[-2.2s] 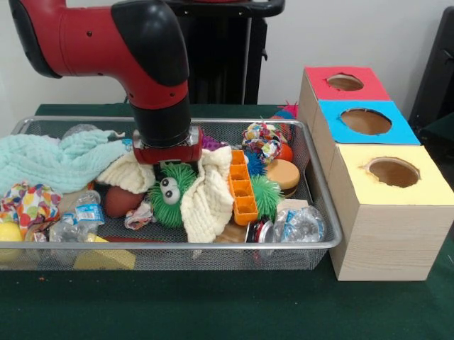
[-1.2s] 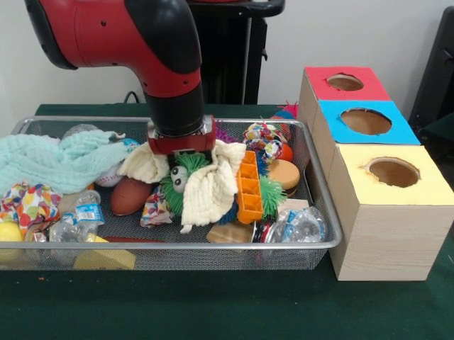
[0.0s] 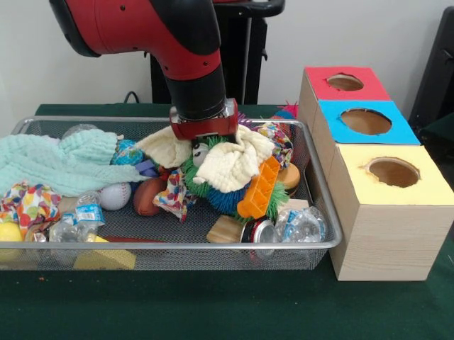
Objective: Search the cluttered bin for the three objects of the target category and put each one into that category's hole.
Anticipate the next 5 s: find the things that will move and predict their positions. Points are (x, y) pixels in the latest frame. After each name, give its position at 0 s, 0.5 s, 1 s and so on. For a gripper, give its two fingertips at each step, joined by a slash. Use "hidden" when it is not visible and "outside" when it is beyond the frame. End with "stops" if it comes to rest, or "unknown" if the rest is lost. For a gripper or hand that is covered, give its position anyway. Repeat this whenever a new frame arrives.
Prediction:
cream cloth: (213, 155) (220, 149) (234, 144) (264, 142) (280, 144) (282, 142) (283, 144) (277, 150) (272, 145) stops
green spiky ball with eyes: (205, 168) (214, 164) (221, 161) (232, 156) (206, 166) stops
orange toy block: (260, 188) (264, 190) (265, 191) (260, 200) (204, 219) (187, 233) stops
blue spiky ball with eyes: (227, 193) (232, 191) (234, 188) (233, 188) (207, 207) stops
green spiky ball: (268, 198) (270, 198) (269, 199) (268, 200) (253, 200) stops
gripper: (229, 165)/(205, 168) (238, 164)/(215, 168) (248, 162)/(225, 167) (267, 156)/(244, 162) (294, 155)/(271, 162) (305, 158)/(282, 166) (293, 153)/(269, 160) (274, 149)/(246, 156) (229, 143)/(200, 149) (181, 151)/(152, 154) (161, 166)/(135, 168)

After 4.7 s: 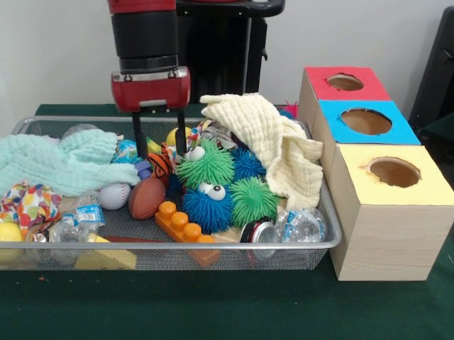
plush tiger: (164, 161) (161, 163) (159, 164) (161, 165) (166, 166) (167, 166) (168, 166) (167, 166) (162, 153) (171, 137) (214, 124)
gripper: (174, 155)/(146, 158) (158, 169)/(133, 171) (152, 174)/(128, 175) (157, 175)/(133, 176) (170, 178)/(146, 179) (177, 182)/(153, 184) (176, 182)/(154, 183) (168, 182)/(166, 182) (162, 176)/(159, 176) (161, 157)/(159, 157) (209, 143)/(207, 144)

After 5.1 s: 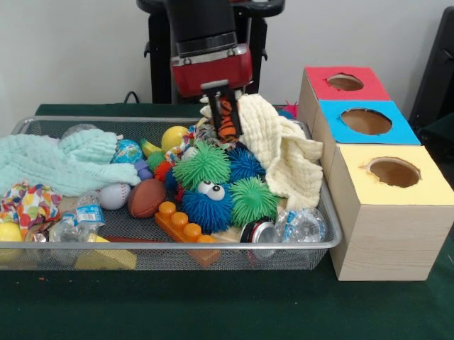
plush tiger: (226, 121) (285, 101) (298, 81) (327, 69) (350, 63) (347, 66) (342, 71) stops
gripper: (227, 139)/(225, 139) (288, 117)/(285, 118) (304, 93)/(301, 93) (326, 83)/(324, 83) (355, 76)/(353, 76) (349, 80)/(347, 80) (343, 85)/(341, 86) (343, 87)/(342, 88) (343, 87)/(341, 88) (345, 87)/(340, 88) (356, 85)/(335, 90)

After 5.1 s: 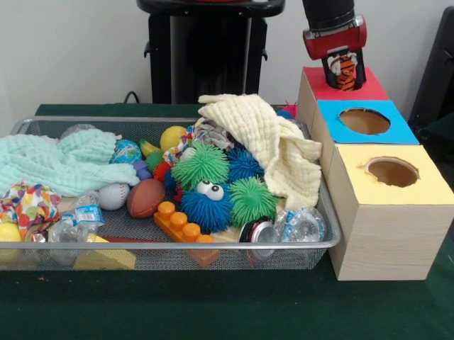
gripper: (356, 85)/(335, 90) (355, 81)/(333, 86) (352, 76)/(330, 81) (352, 76)/(330, 81) (354, 78)/(332, 83) (361, 77)/(339, 82) (363, 76)/(341, 81) (354, 78)/(332, 81) (354, 78)/(332, 81) (354, 79)/(332, 82) (355, 83)/(333, 85)

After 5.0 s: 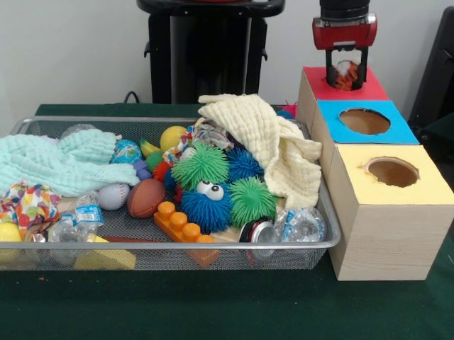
gripper: (355, 83)/(333, 85) (356, 89)/(334, 89) (356, 88)/(334, 88) (352, 86)/(329, 86) (327, 88)/(304, 87) (272, 92)/(248, 90) (200, 104)/(178, 102) (155, 121)/(133, 120) (134, 131)/(113, 130) (104, 136)/(81, 136) (71, 140)/(48, 140)

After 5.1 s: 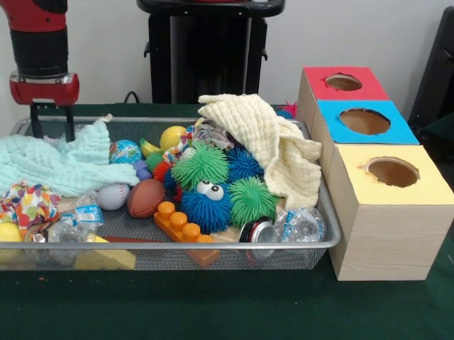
cream cloth: (269, 144) (269, 144) (269, 144) (270, 144) (276, 145) (287, 147) stops
mint green cloth: (59, 163) (61, 169) (67, 176) (99, 183) (164, 184) (228, 168) (227, 167) (224, 173) (226, 172) (228, 165) (228, 165)
green spiky ball with eyes: (200, 166) (200, 166) (202, 165) (213, 163) (240, 154) (275, 138) (271, 137) (269, 143) (274, 144) (281, 144) (277, 148)
orange toy block: (187, 233) (191, 233) (198, 233) (204, 234) (201, 235) (188, 232) stops
brown toy football: (146, 198) (153, 197) (165, 193) (186, 188) (188, 193) (148, 211) (145, 208) stops
white baseball: (113, 194) (119, 197) (130, 196) (155, 201) (164, 218) (128, 236) stops
blue spiky ball with eyes: (206, 208) (207, 207) (209, 206) (218, 204) (221, 206) (208, 210) stops
green spiky ball: (253, 200) (253, 200) (254, 200) (257, 200) (258, 202) (253, 209) stops
gripper: (63, 142)/(40, 142) (55, 175)/(31, 176) (76, 203)/(51, 206) (112, 208)/(87, 211) (231, 188)/(209, 195) (261, 160)/(238, 167) (247, 156)/(225, 162) (234, 158)/(211, 164) (241, 156)/(219, 162) (253, 138)/(231, 144) (249, 106)/(226, 111)

